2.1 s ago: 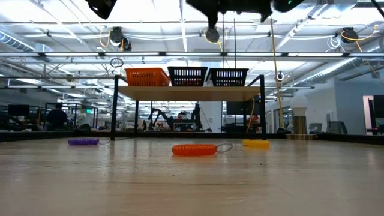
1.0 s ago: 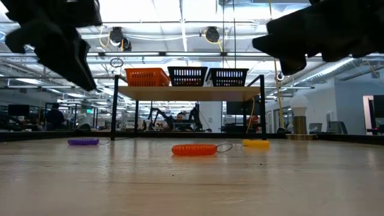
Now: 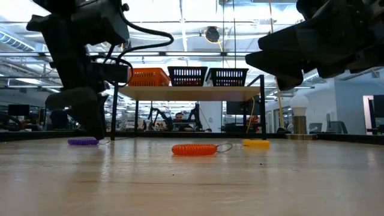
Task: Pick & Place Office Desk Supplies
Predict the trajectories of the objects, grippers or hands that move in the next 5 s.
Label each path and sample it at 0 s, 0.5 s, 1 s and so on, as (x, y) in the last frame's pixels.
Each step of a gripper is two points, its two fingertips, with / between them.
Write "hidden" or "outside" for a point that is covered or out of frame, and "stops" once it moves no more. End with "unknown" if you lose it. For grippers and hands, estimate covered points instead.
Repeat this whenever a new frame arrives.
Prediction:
purple coil keychain: (83, 142) (81, 142) (87, 139) (125, 110) (175, 57) (200, 18) (219, 16) hidden hidden hidden hidden
robot's left gripper: (105, 135)/(102, 139) (106, 138)/(103, 143) (100, 141)/(100, 141) (136, 110)/(136, 110) (193, 17)/(193, 17) outside outside (223, 37)/(223, 37) (224, 52)/(224, 52) (222, 55)/(226, 52) (207, 16)/(206, 11)
robot's right gripper: (259, 51)/(250, 61) (259, 51)/(250, 62) (259, 51)/(250, 62) (259, 51)/(250, 62) (259, 51)/(250, 62) (259, 51)/(250, 62) (258, 52)/(250, 62) (256, 54)/(248, 64) (256, 56)/(248, 65) (256, 56)/(248, 65) (258, 66)/(250, 75)

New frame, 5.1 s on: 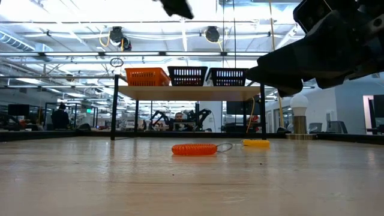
orange coil keychain: hidden hidden hidden hidden hidden hidden (101, 85) (200, 17) (230, 13) (229, 30) (228, 46)
robot's left gripper: (194, 17)/(192, 11) (89, 36)/(75, 29) (16, 92)/outside (5, 116)/outside outside outside (92, 50)/(92, 50) outside (216, 4)/(216, 4) (215, 15)/(215, 15) (220, 44)/(220, 44)

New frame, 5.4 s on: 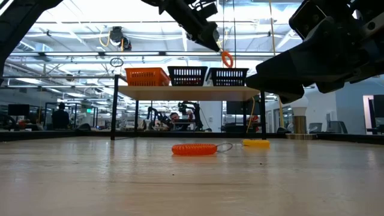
orange coil keychain: (196, 149) (196, 149) (196, 149) (196, 149) (196, 149) (196, 149) (196, 149) (195, 149) (194, 149) (200, 111) (208, 63)
robot's left gripper: (218, 49)/(218, 49) (215, 46)/(218, 46) (188, 33)/(184, 28) (186, 63)/(183, 58) (210, 78)/(210, 74) (216, 99)/(216, 96) (218, 130)/(219, 131) (220, 142)/(220, 143) (219, 146)/(220, 148) (221, 155)/(221, 156) (214, 96)/(214, 96)
robot's right gripper: (257, 72)/(250, 81) (257, 72)/(250, 81) (258, 76)/(251, 84) (258, 76)/(251, 84) (258, 76)/(251, 84) (258, 77)/(251, 85) (259, 79)/(252, 87) stops

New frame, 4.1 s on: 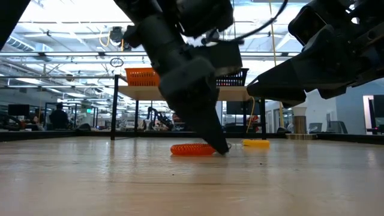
orange coil keychain: (194, 149) (202, 101) (209, 53) (217, 5) (220, 23) (228, 46) (223, 62) hidden hidden hidden hidden
robot's left gripper: (221, 151)/(222, 153) (222, 154)/(222, 154) (216, 72)/(216, 72) outside (227, 10)/(227, 10) (235, 39)/(235, 39) (231, 52)/(231, 52) (224, 59)/(228, 57) (235, 48)/(234, 45) (219, 19)/(218, 15) (194, 34)/(188, 24)
robot's right gripper: (259, 80)/(252, 88) (259, 81)/(252, 89) (259, 82)/(252, 89) (258, 83)/(251, 90) (256, 84)/(250, 91) (253, 86)/(247, 92) (253, 86)/(248, 92) (253, 86)/(248, 92) (255, 89)/(249, 95) (330, 67)/(315, 72) (346, 24)/(333, 32)

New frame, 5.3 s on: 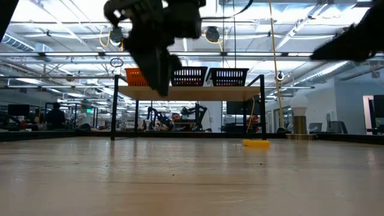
yellow coil keychain: (256, 143) (256, 143) (256, 143) (267, 138) (276, 136) (272, 132) (259, 50) (248, 28) (238, 47) (234, 59) hidden
robot's left gripper: (163, 92)/(155, 85) (198, 98)/(192, 89) outside outside outside outside outside stops
robot's right gripper: (317, 37)/(313, 42) (290, 115)/(289, 112) (264, 120)/(266, 118) (274, 134)/(278, 134) (277, 131)/(281, 134) (277, 129)/(279, 130) (257, 66)/(257, 66) (250, 29)/(251, 29) (240, 42)/(241, 42) (236, 55)/(238, 57) (228, 36)/(232, 44)

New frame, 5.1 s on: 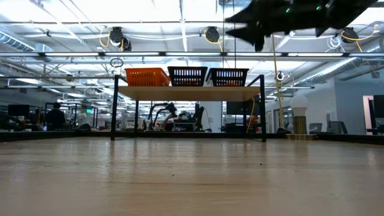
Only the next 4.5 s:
robot's right gripper: (228, 27)/(231, 36) outside/(274, 1) outside outside outside outside outside outside (316, 105)/(315, 105) (246, 4)/(246, 4)

